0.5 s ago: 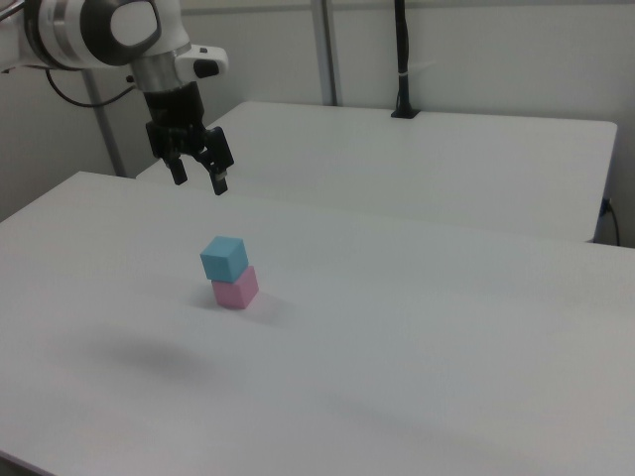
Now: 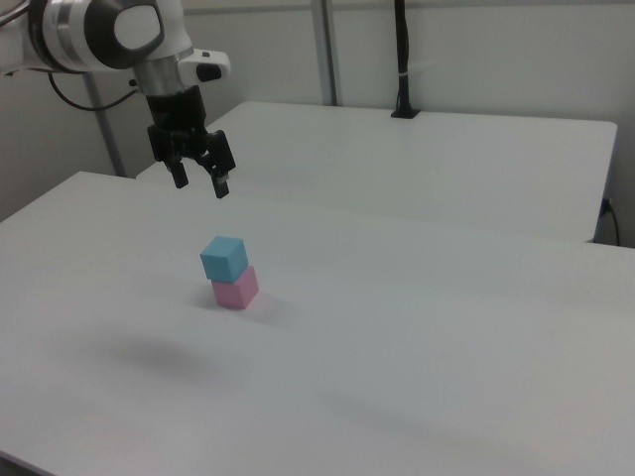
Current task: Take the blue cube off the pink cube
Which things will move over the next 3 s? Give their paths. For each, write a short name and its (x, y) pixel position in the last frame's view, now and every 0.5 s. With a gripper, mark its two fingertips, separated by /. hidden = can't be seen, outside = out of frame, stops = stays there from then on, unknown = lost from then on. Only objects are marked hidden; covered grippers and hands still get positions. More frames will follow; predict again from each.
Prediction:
blue cube: (224, 259) (224, 259) (224, 259) (225, 258) (226, 254) (269, 274) (323, 301)
gripper: (224, 196)/(187, 187) (230, 204)/(192, 196) (234, 235)/(195, 230) (239, 253)/(203, 249) (239, 258)/(217, 255) (299, 275)/(275, 272) (345, 293)/(307, 286)

